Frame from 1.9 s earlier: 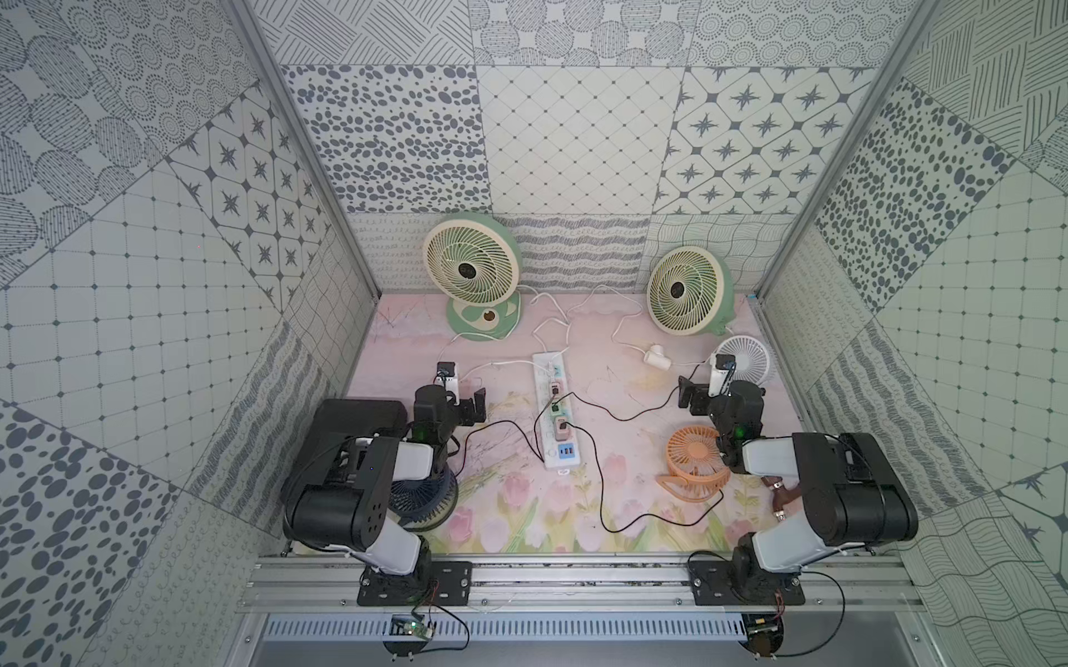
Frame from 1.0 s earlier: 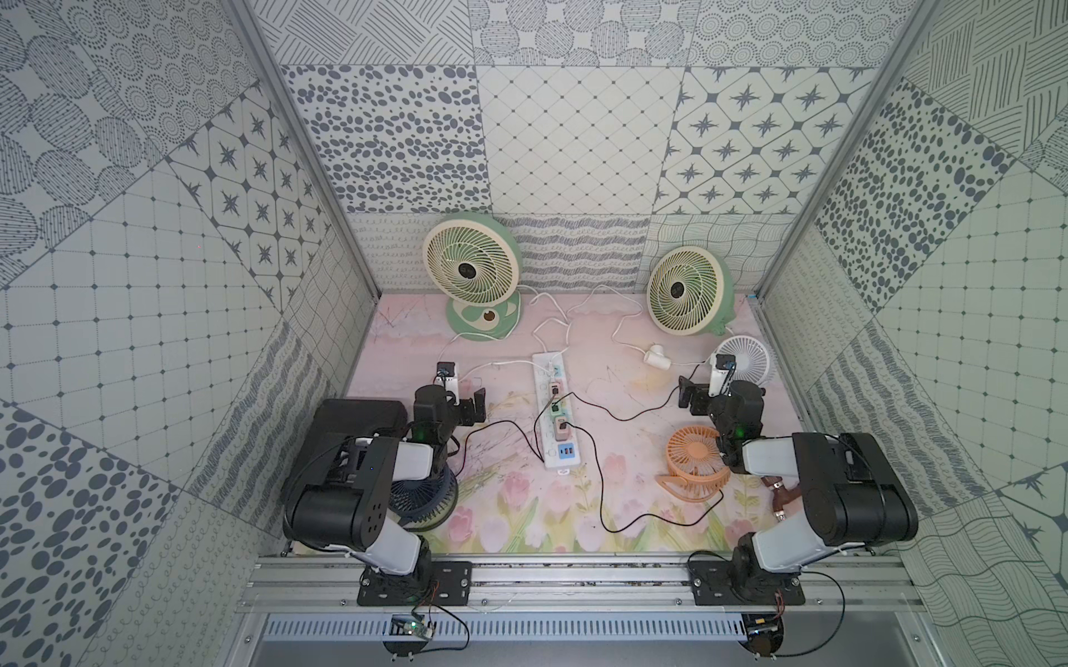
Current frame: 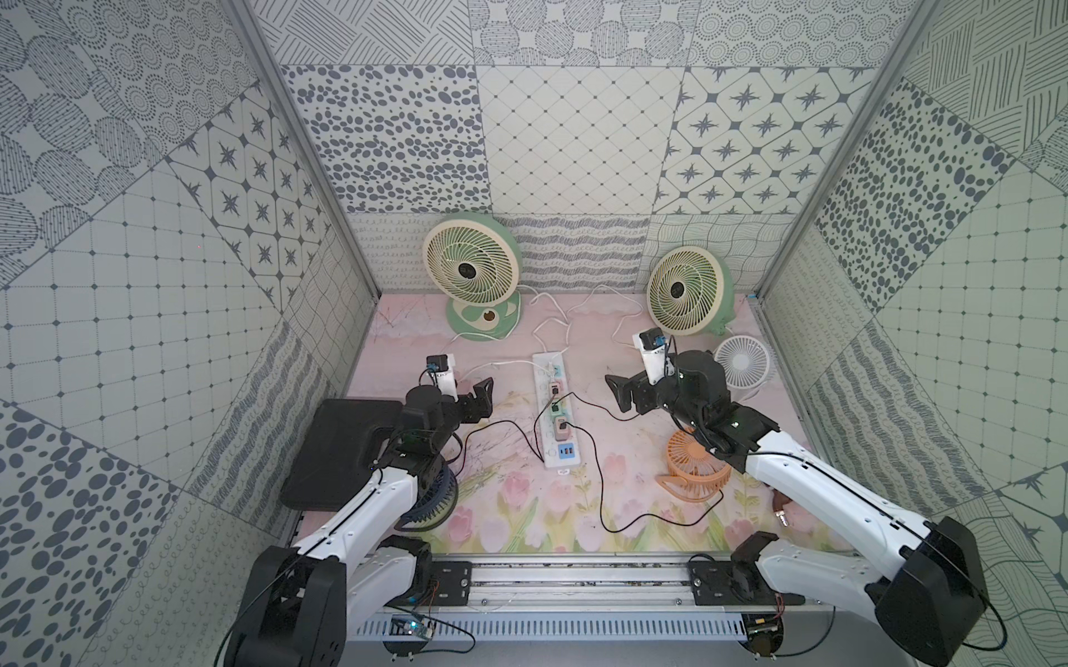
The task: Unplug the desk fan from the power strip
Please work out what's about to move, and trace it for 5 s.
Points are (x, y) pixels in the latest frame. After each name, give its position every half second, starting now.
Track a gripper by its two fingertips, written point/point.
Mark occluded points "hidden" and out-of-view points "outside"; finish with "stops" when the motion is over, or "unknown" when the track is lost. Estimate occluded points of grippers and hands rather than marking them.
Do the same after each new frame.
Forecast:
left gripper: (491, 379)/(491, 414) (517, 409)/(507, 433) (532, 424)/(524, 435) (541, 427)/(535, 436) (546, 428)/(542, 437) stops
right gripper: (606, 375)/(622, 412) (548, 415)/(566, 450) (544, 437)/(559, 467) (547, 439)/(557, 466) (546, 435)/(553, 459) stops

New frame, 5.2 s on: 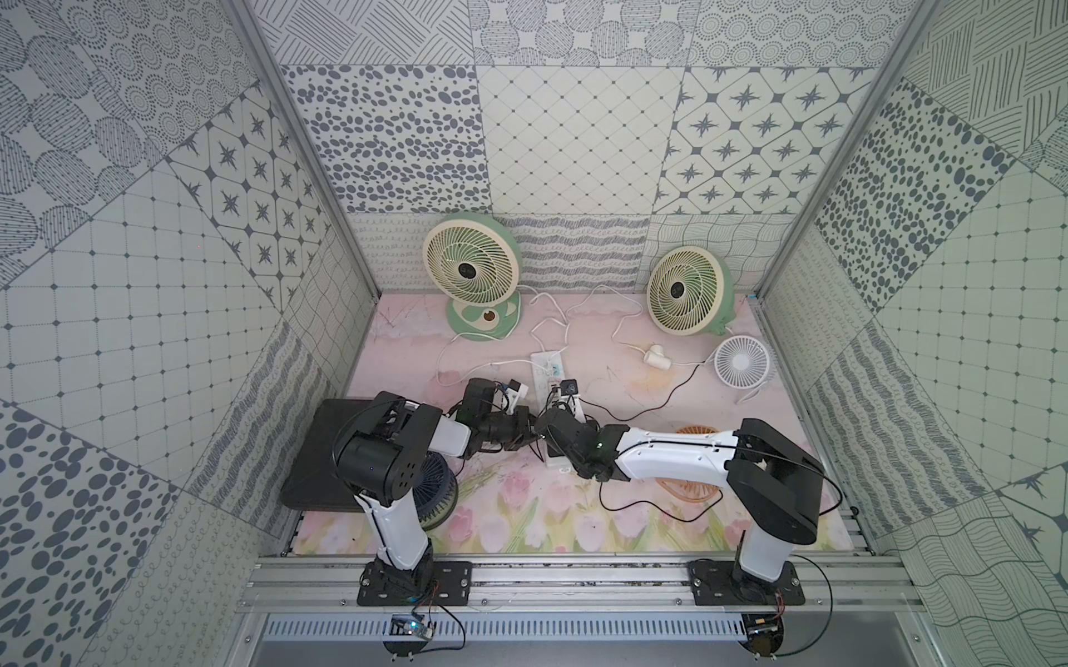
right gripper: (549, 434)/(552, 454) (546, 435)/(551, 455) (546, 435)/(551, 455) (546, 435)/(551, 455) (569, 427)/(572, 446) (590, 444)/(599, 461) (599, 445)/(609, 463) (596, 430)/(609, 454) (549, 417)/(558, 446) (541, 415)/(546, 439) (541, 417)/(546, 437)

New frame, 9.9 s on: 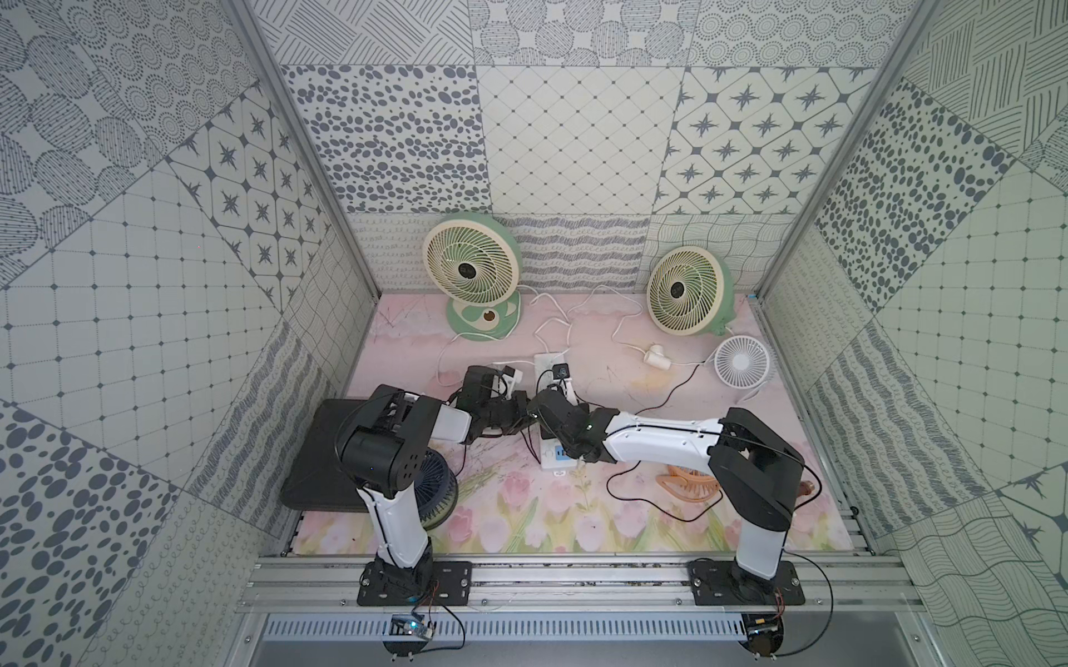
right gripper: (539, 419)/(544, 439) (539, 419)/(544, 439) (570, 402)/(573, 421) (612, 388)/(616, 407) (624, 393)/(632, 412) (610, 398)/(619, 419) (582, 405)/(593, 430) (559, 407)/(570, 435) (545, 404)/(552, 430) (541, 407)/(546, 427) (539, 410)/(544, 429)

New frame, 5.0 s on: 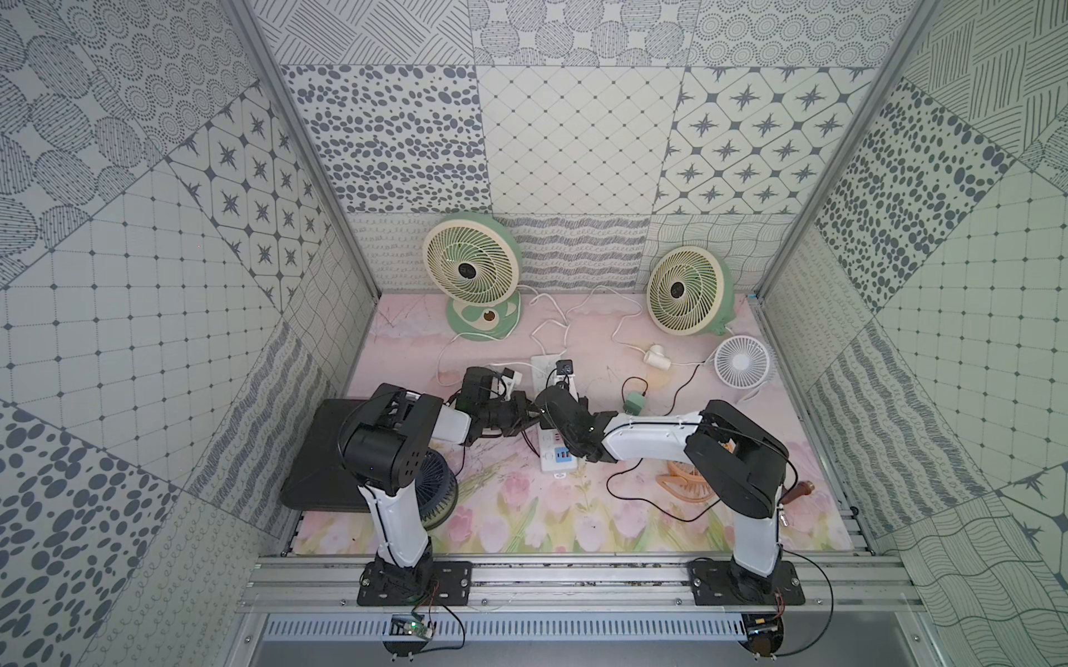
pink adapter of blue fan: hidden hidden hidden hidden hidden (546, 415) (508, 454) (498, 458) (484, 457) stops
left gripper: (547, 410)/(546, 417) (547, 410)/(546, 417) (547, 410)/(546, 417) (547, 410)/(545, 416) (543, 407)/(541, 414) (535, 396)/(531, 401) (518, 389)/(515, 395) (511, 391)/(507, 397) (513, 397)/(510, 404) (528, 405)/(524, 410) (539, 409)/(536, 414)
right gripper: (539, 410)/(544, 429) (541, 409)/(546, 429) (538, 409)/(543, 427) (538, 409)/(543, 428) (547, 400)/(552, 419) (540, 418)/(552, 441) (502, 457)/(522, 479) (495, 458)/(519, 480) (513, 421)/(540, 444) (540, 387)/(551, 411) (537, 378)/(543, 399)

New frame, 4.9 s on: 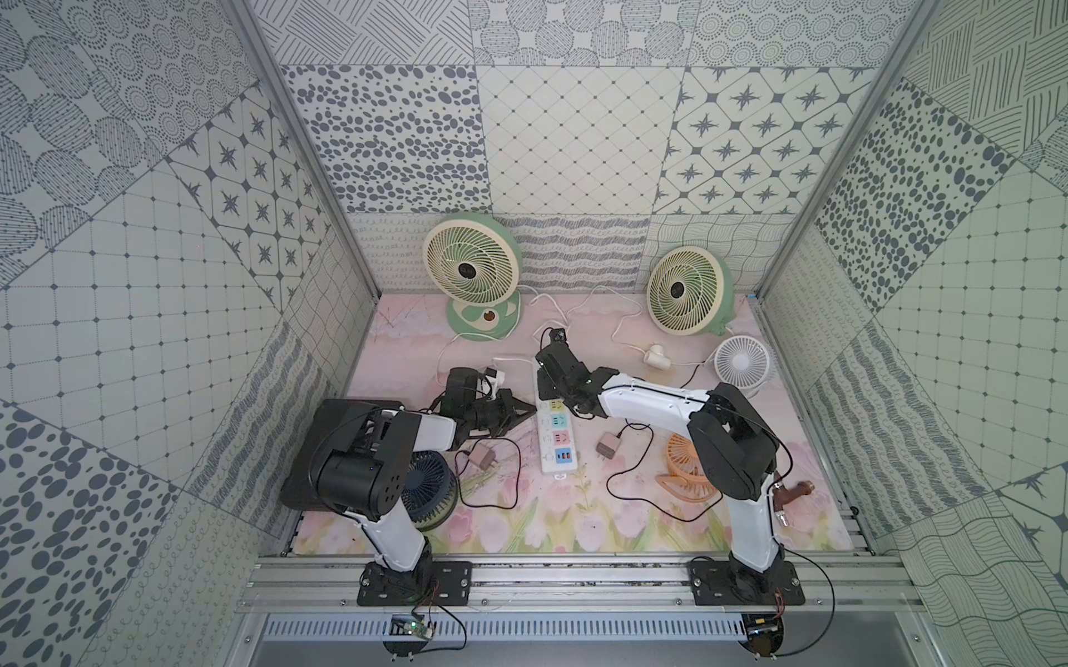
right gripper: (537, 377)/(544, 399) (536, 380)/(541, 402) (534, 385)/(541, 405) (536, 387)/(542, 407) (536, 389)/(542, 409) (537, 389)/(544, 409) (541, 389)/(546, 409) (542, 387)/(547, 407) (541, 387)/(546, 407) (538, 381)/(545, 401) (536, 355)/(541, 377)

